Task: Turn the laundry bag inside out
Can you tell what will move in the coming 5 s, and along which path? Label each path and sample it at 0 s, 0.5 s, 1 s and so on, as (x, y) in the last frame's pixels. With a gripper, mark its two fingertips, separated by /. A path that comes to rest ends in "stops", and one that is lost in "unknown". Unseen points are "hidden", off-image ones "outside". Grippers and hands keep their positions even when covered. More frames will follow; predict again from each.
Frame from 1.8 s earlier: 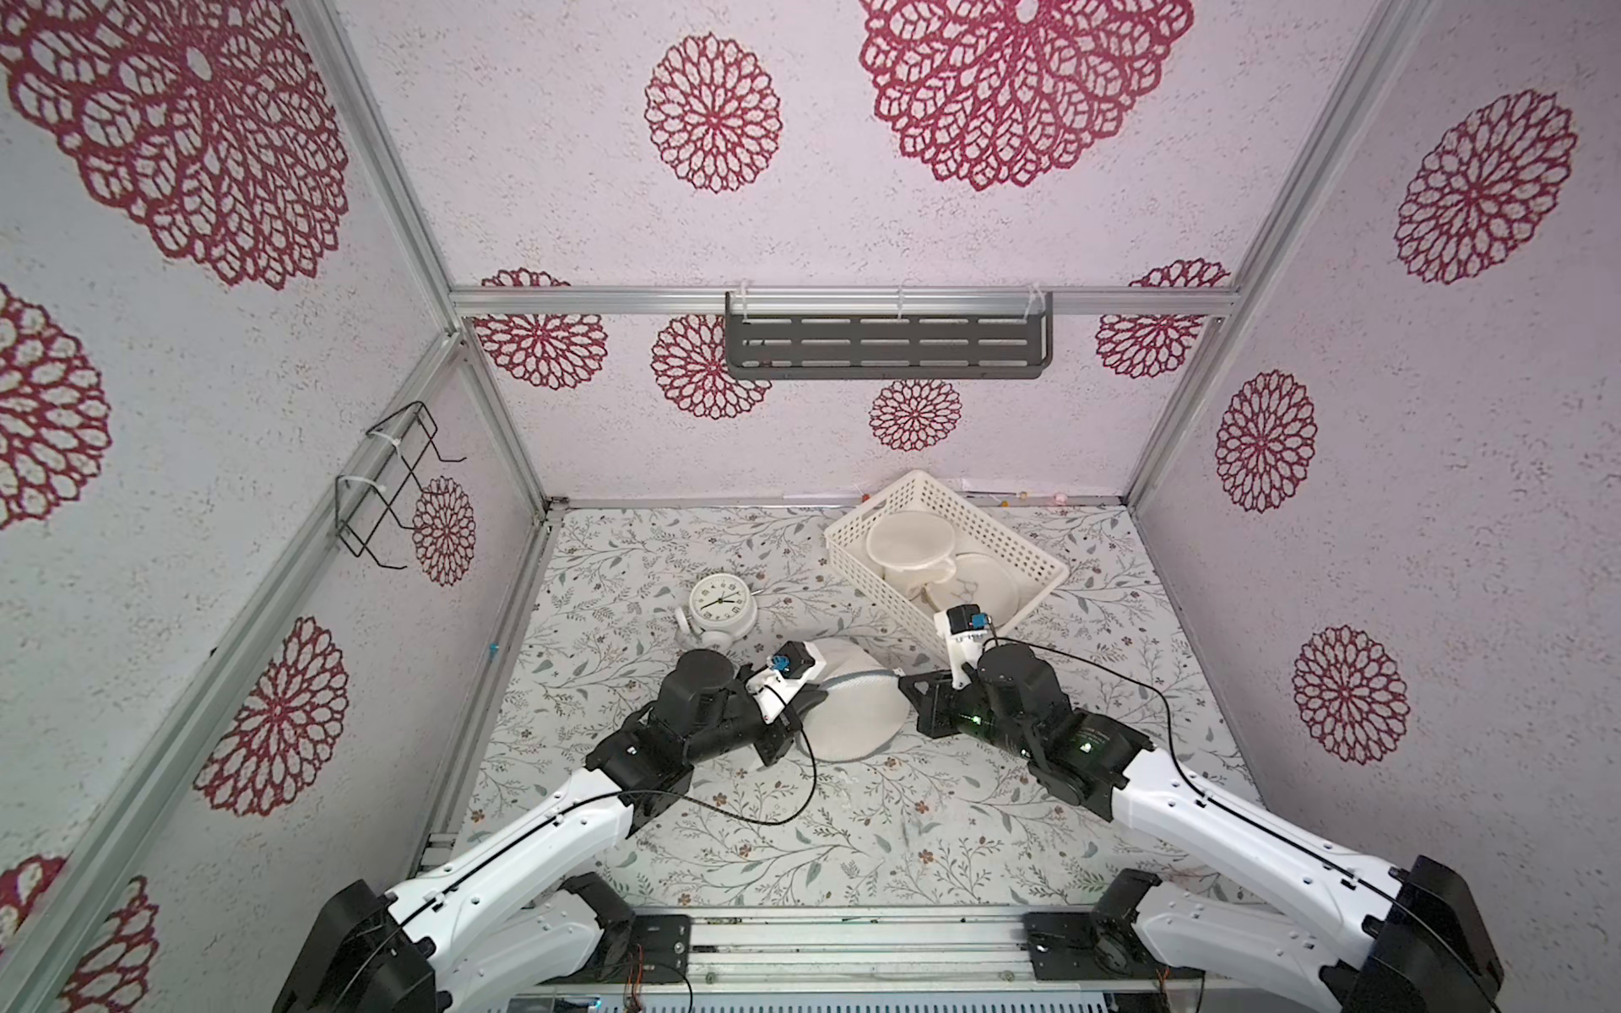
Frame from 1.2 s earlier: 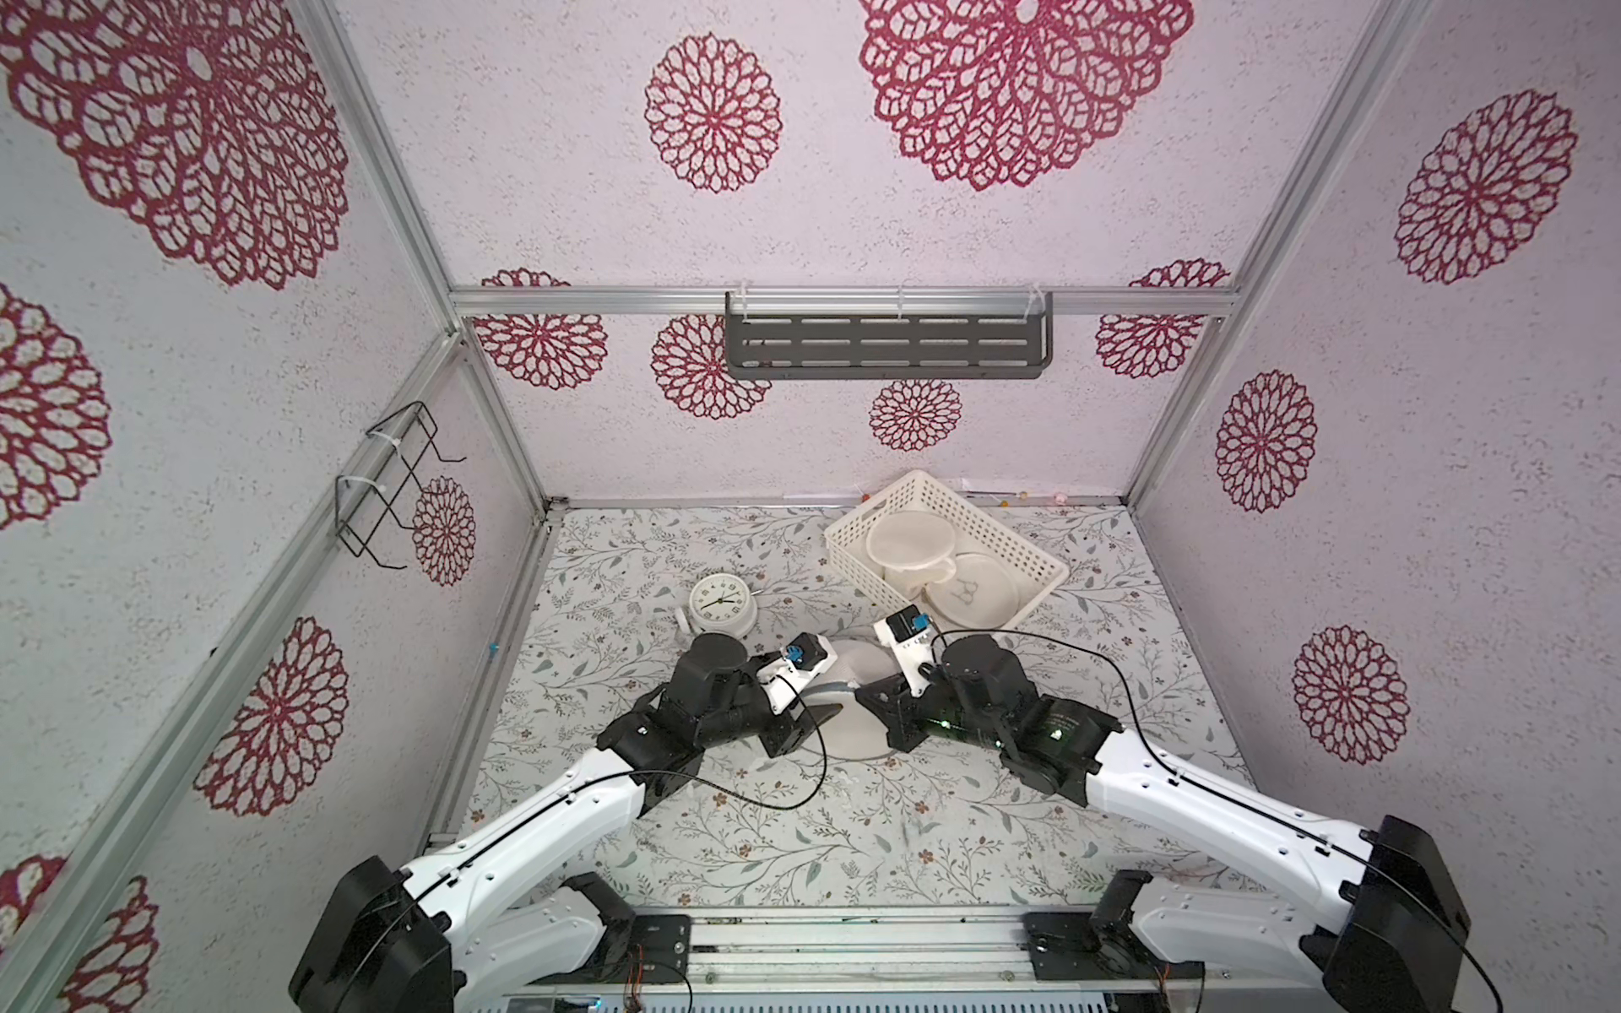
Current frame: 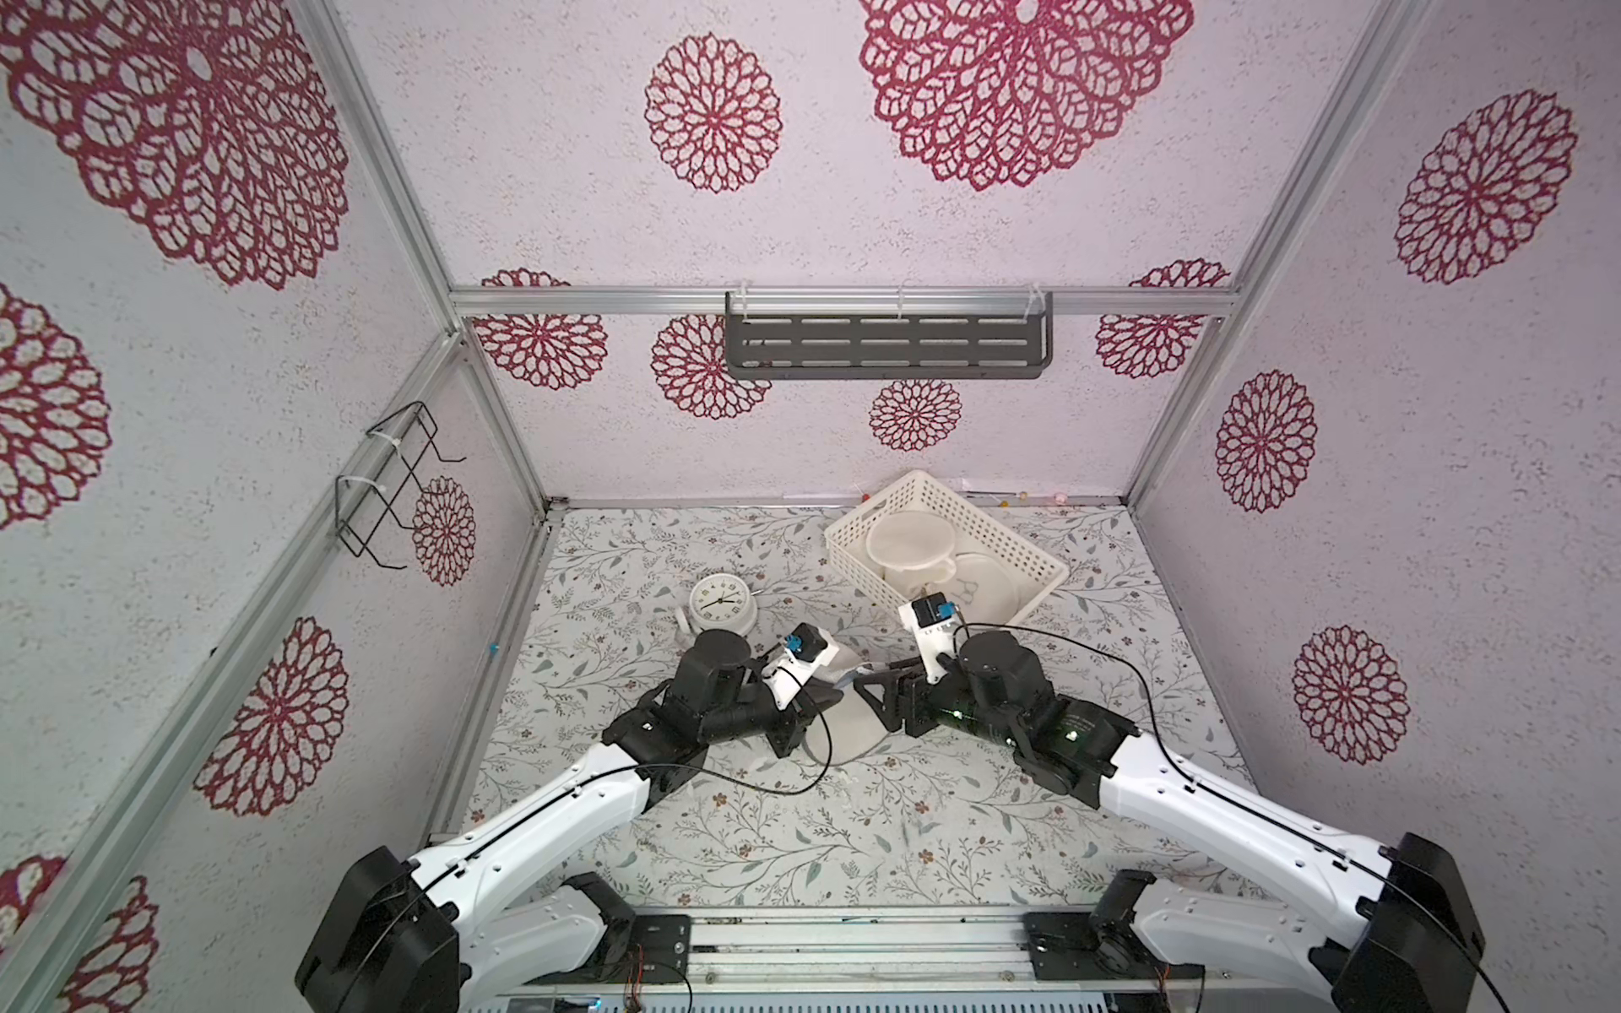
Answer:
white mesh laundry bag with gray trim: (841, 699) (831, 676) (800, 679) stops
white mesh laundry bag with cream trim: (937, 562) (937, 562) (937, 562) (937, 562) (937, 562) (937, 562) (936, 564) (927, 560) (899, 535) (875, 528) (858, 569)
robot's left gripper: (837, 693)/(839, 696) (798, 651)/(800, 651) (750, 677)/(773, 658) (669, 661)/(720, 629) (635, 637)/(697, 612) (630, 632)/(695, 612) (629, 630)/(695, 612) (627, 628)/(694, 611) (671, 597)/(737, 611) (768, 565)/(819, 630) (810, 568)/(840, 628)
robot's right gripper: (857, 683)/(890, 669) (919, 682)/(952, 683) (914, 676)/(950, 680) (923, 591)/(962, 602) (934, 544)/(962, 561) (938, 518)/(957, 529) (937, 542)/(965, 557) (943, 532)/(947, 534) (938, 461)/(941, 463) (903, 481)/(907, 482) (883, 556)/(887, 557)

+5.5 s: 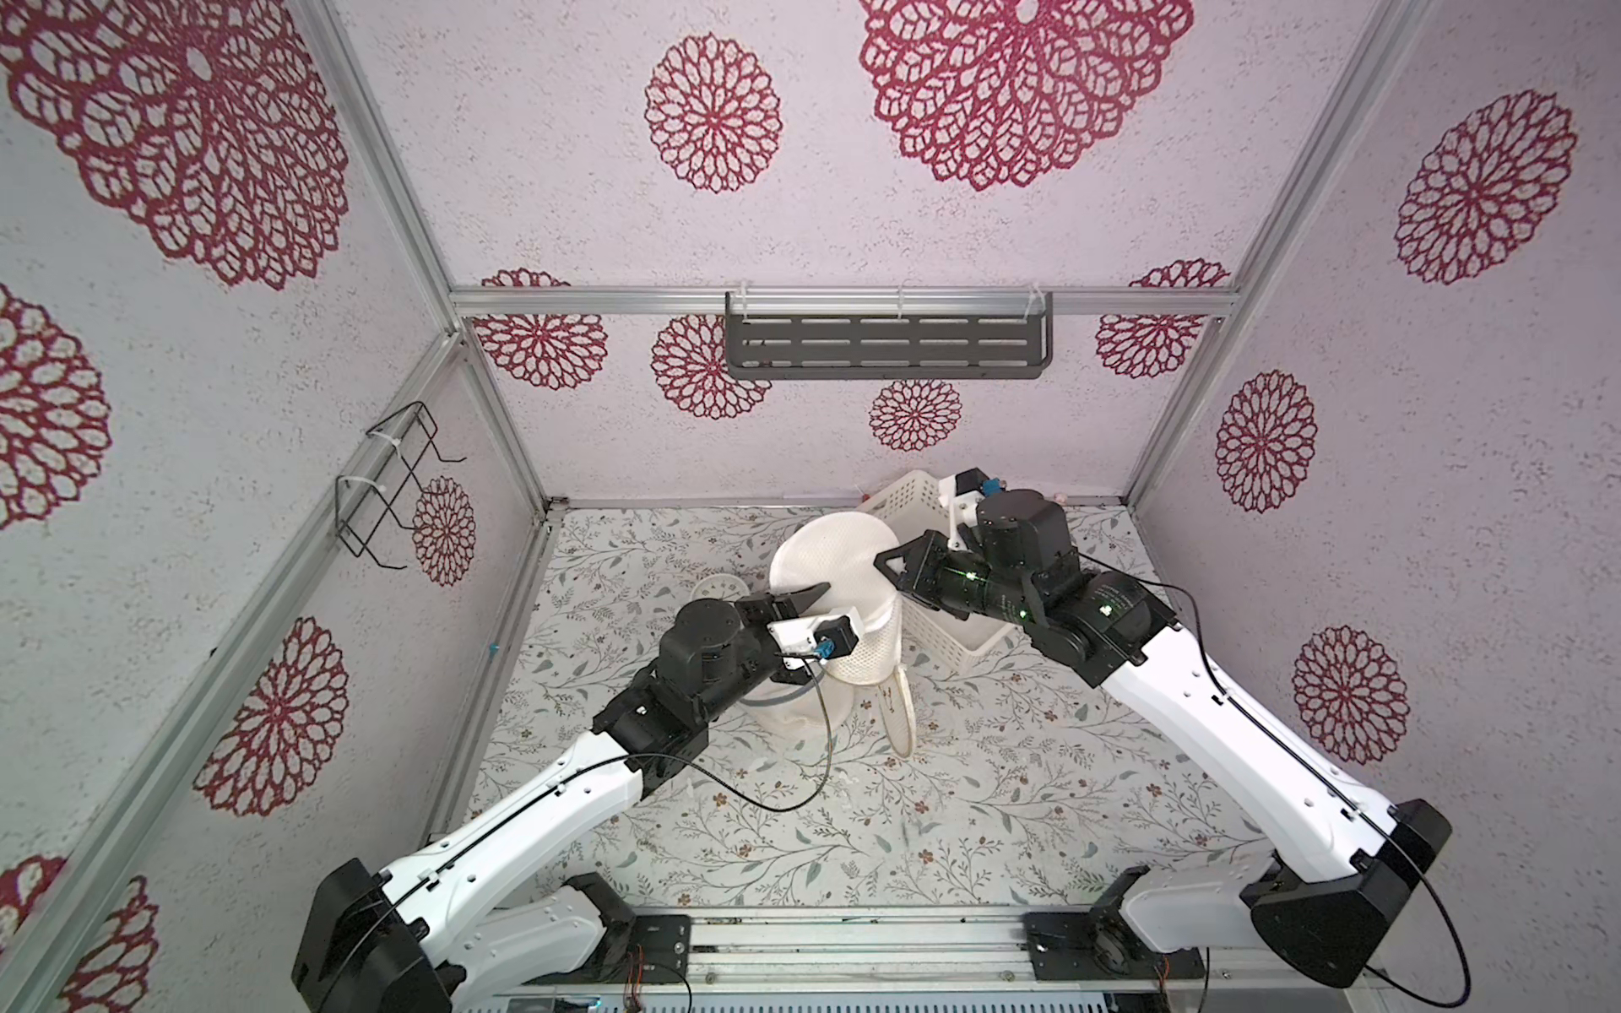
white mesh laundry bag with cream trim: (843, 608) (847, 594) (850, 581) (854, 567) (831, 561) (825, 565) (846, 600) (871, 656) (876, 690) (869, 716) (851, 724)
robot's left gripper: (825, 585)/(836, 610) (848, 580)/(850, 583) (832, 553)/(834, 555) (815, 532)/(817, 533) (794, 523)/(796, 524) (790, 535)/(792, 536) (794, 575)/(796, 577) (817, 640)/(818, 643) (824, 675)/(824, 678) stops
robot's right gripper: (876, 561)/(879, 563) (922, 567)/(954, 579) (949, 639)/(982, 630) (887, 660)/(925, 624) (832, 638)/(881, 599) (834, 591)/(856, 576) (898, 567)/(901, 565) (877, 598)/(884, 585) (880, 618)/(885, 599) (887, 683)/(892, 647) (899, 713)/(906, 659)

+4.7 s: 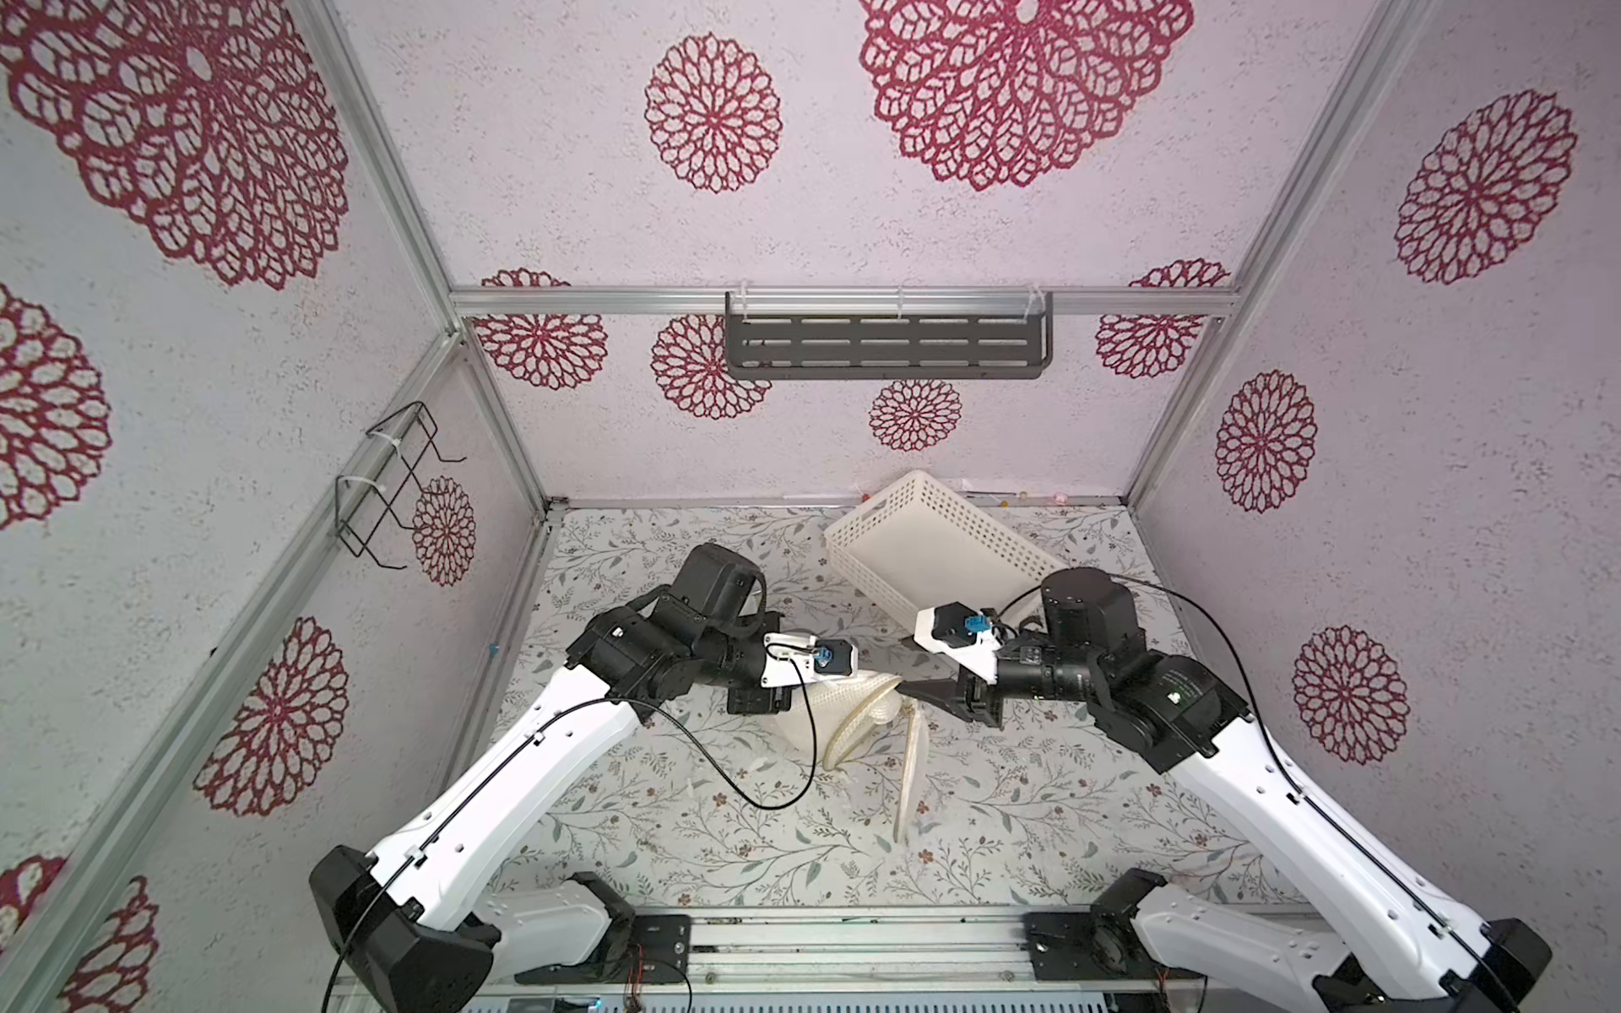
white mesh laundry bag with cream trim: (866, 724) (841, 724) (841, 656) (845, 625) (848, 623) (858, 649) (866, 684) (869, 699) (886, 688) (879, 650) (891, 655)
robot's left gripper: (817, 676)/(817, 679) (817, 656)/(817, 658) (817, 606)/(818, 608) (820, 582)/(821, 584) (821, 583)/(822, 585) (816, 608)/(818, 611) (821, 652)/(821, 655) (815, 653)/(814, 671) (763, 554)/(799, 632) (808, 590)/(851, 647) (831, 593)/(834, 597)
robot's right gripper: (897, 688)/(904, 645) (889, 730)/(900, 671) (849, 778)/(878, 717) (849, 714)/(900, 669) (868, 627)/(912, 603) (876, 602)/(906, 571) (860, 627)/(874, 587) (853, 654)/(853, 644) (876, 662)/(878, 659) (887, 616)/(890, 615) (890, 625)/(893, 623)

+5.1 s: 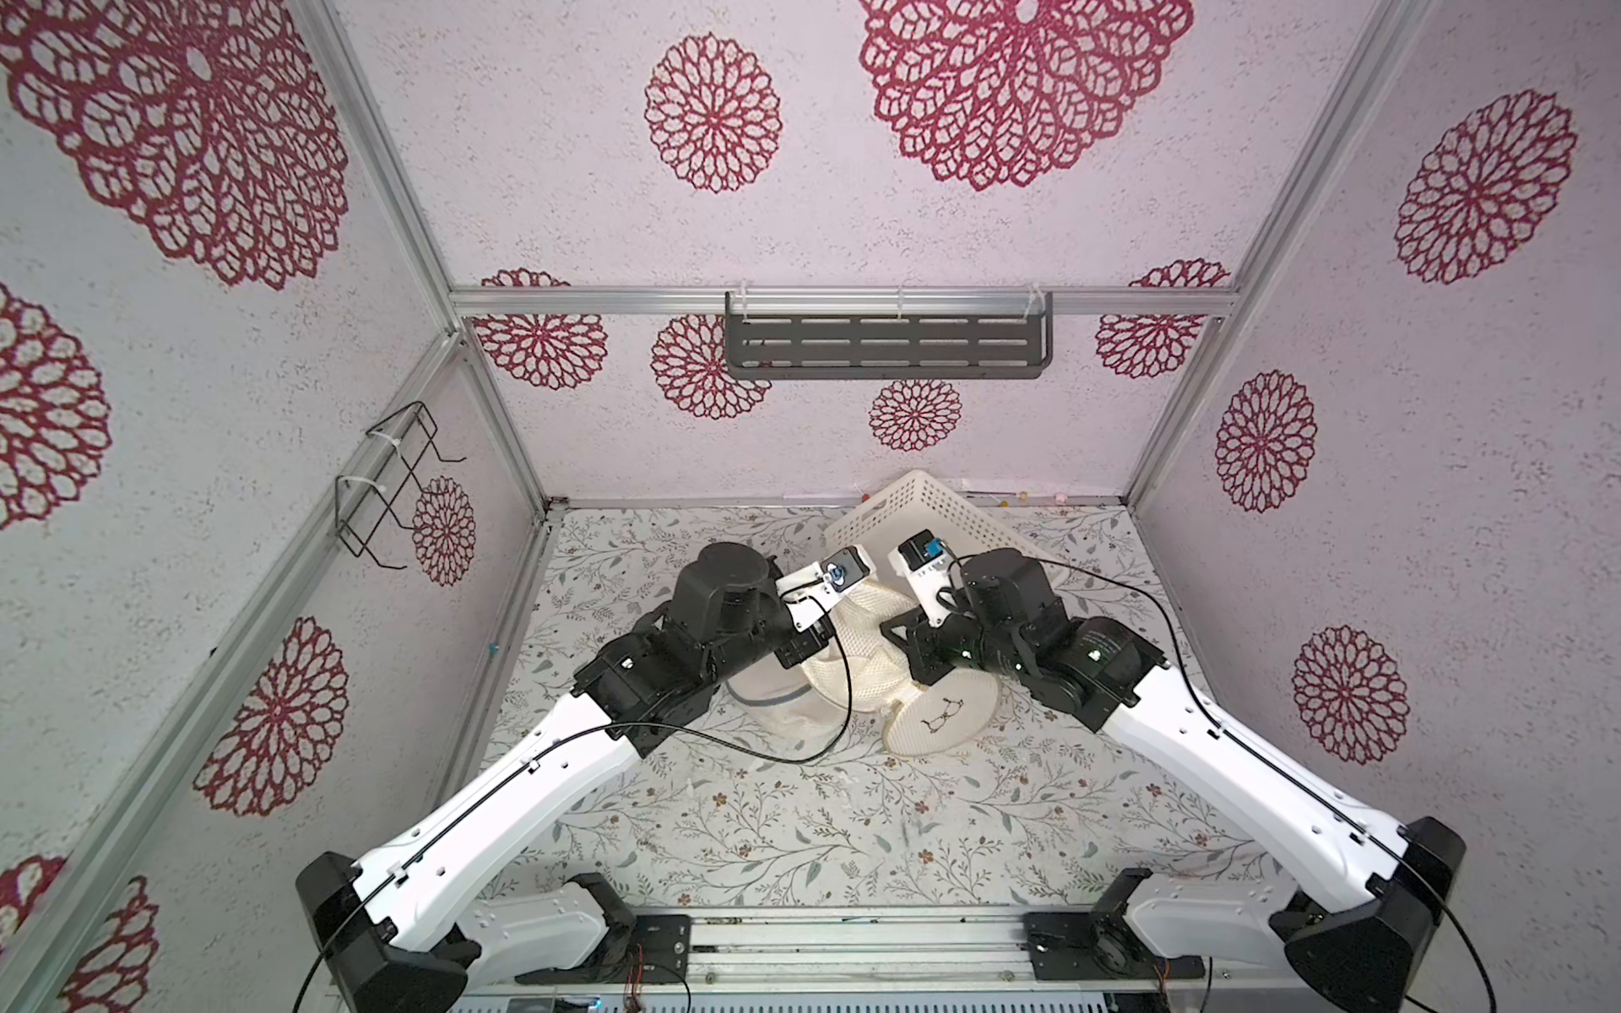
white mesh laundry bag with cream trim: (894, 658) (866, 656) (877, 671) (889, 670) (898, 660) (934, 592) (944, 574) (916, 597) (888, 620) (868, 633) (870, 635)
robot's left gripper: (838, 581)/(840, 584) (819, 539)/(846, 566) (787, 572)/(830, 609) (802, 587)/(837, 620) (809, 591)/(838, 618) (794, 607)/(823, 628) (783, 568)/(816, 600) (800, 570)/(833, 620) (831, 598)/(834, 606) stops
robot's right gripper: (883, 631)/(886, 629) (871, 671)/(872, 667) (901, 663)/(903, 659) (917, 649)/(919, 645) (921, 626)/(923, 624) (977, 547)/(979, 546) (959, 545)/(961, 544) (905, 610)/(905, 607) (891, 610)/(892, 607) (909, 617)/(927, 592) (924, 593)/(925, 593)

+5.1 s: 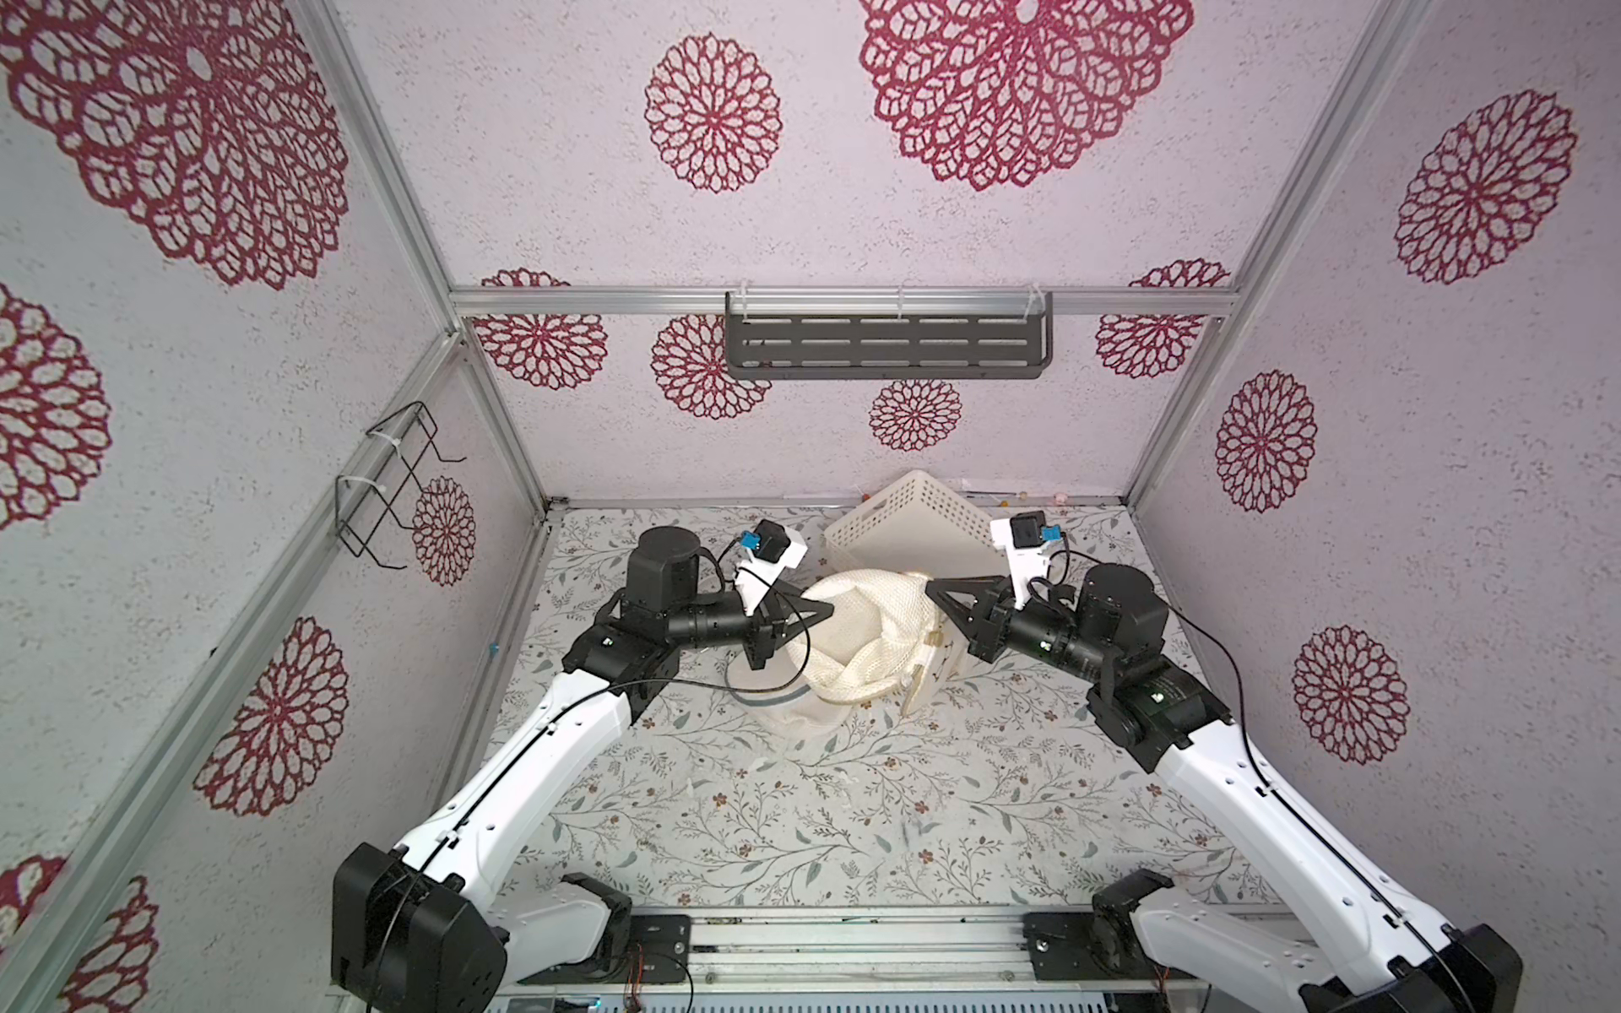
white mesh laundry bag with cream trim: (871, 636) (864, 648) (881, 636) (889, 603) (897, 590) (856, 519) (866, 534) (858, 528) (869, 532) (887, 539) (897, 570)
robot's left gripper: (828, 607)/(830, 610) (833, 637)/(834, 640) (838, 611)/(839, 614) (828, 557)/(830, 558) (840, 531)/(842, 532) (819, 504)/(821, 505) (833, 518)/(835, 519) (837, 477)/(839, 477) (839, 464)/(839, 463) (861, 512)/(862, 513) (877, 539)/(879, 540)
robot's right gripper: (929, 586)/(930, 586) (929, 582)/(930, 582) (903, 625)/(904, 625) (927, 601)/(928, 601) (912, 613)/(913, 612) (978, 576)/(1021, 567) (908, 598)/(928, 575) (879, 613)/(880, 612) (904, 610)/(934, 587) (964, 538)/(998, 516) (931, 546)/(936, 543)

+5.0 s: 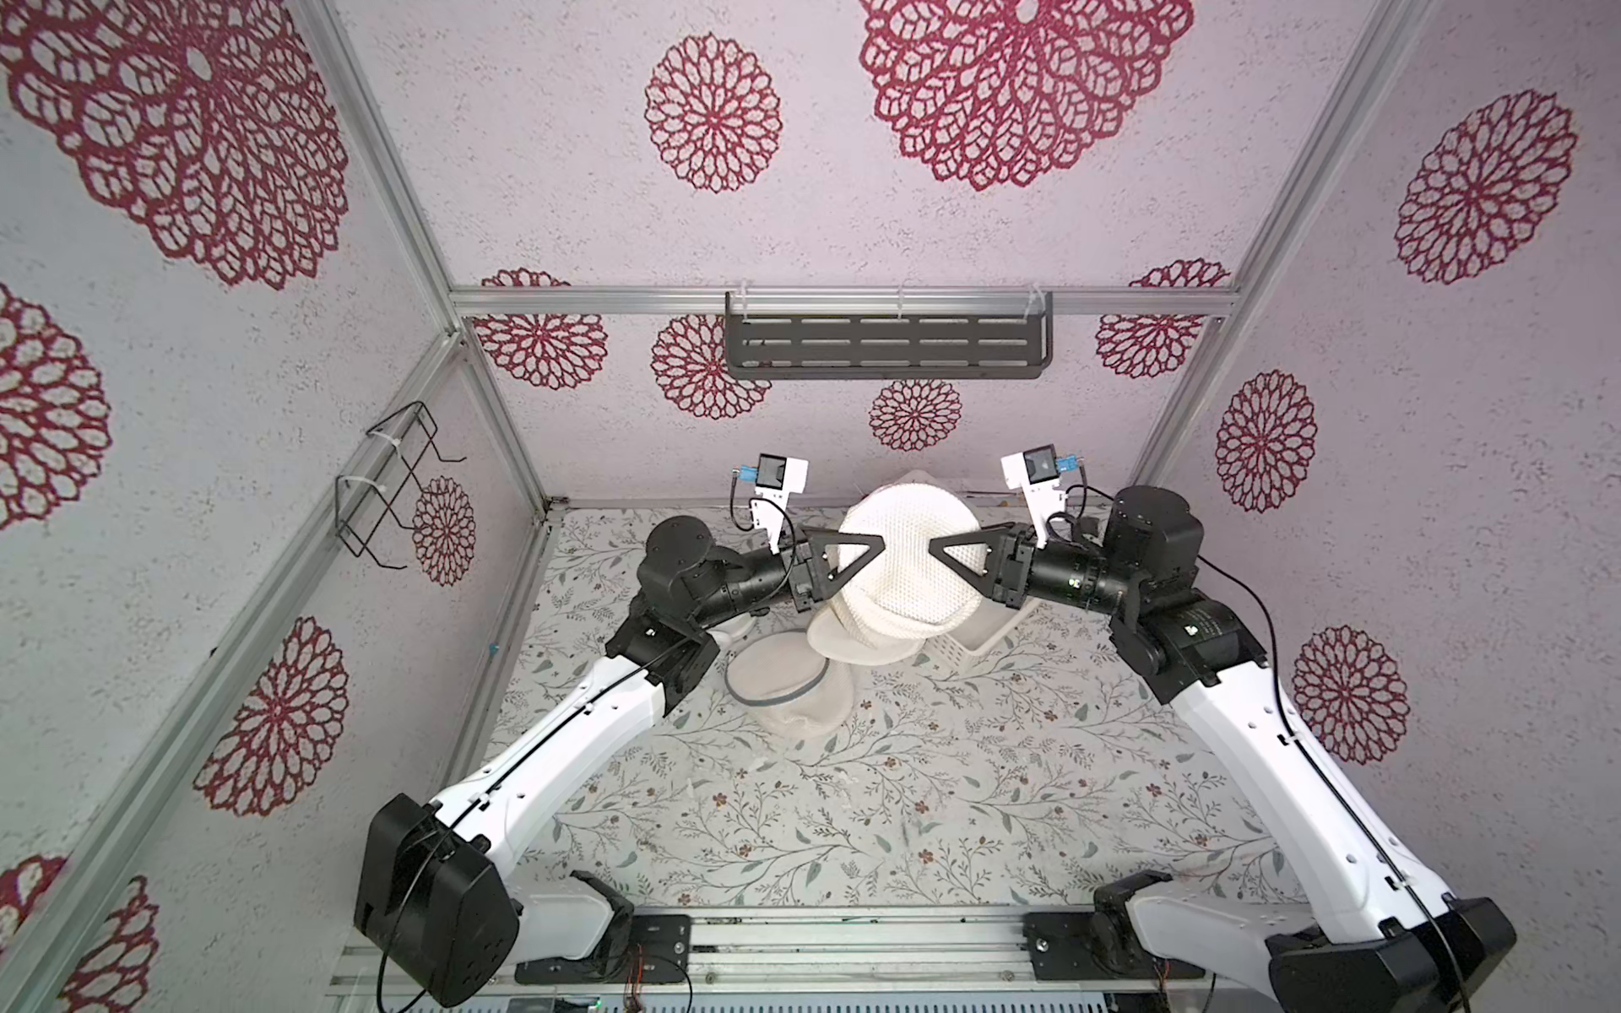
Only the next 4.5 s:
white mesh laundry bag with cream trim: (897, 570) (900, 565) (907, 560) (919, 556) (933, 564) (948, 570) (957, 565) (911, 585) (871, 593) (861, 562)
robot's left gripper: (877, 539)/(879, 540) (808, 547)/(846, 584) (833, 552)/(859, 596) (874, 576)/(875, 577) (888, 595)/(889, 597) (890, 598)/(911, 635) (794, 528)/(838, 577) (840, 530)/(877, 567) (859, 563)/(865, 568) (857, 518)/(859, 518)
robot's right gripper: (931, 546)/(936, 543) (934, 534)/(934, 534) (934, 527)/(934, 527) (940, 514)/(940, 515) (962, 497)/(962, 499) (976, 508)/(976, 510) (963, 520)/(964, 521) (906, 588)/(907, 587) (888, 568)/(888, 567) (947, 590)/(976, 562)

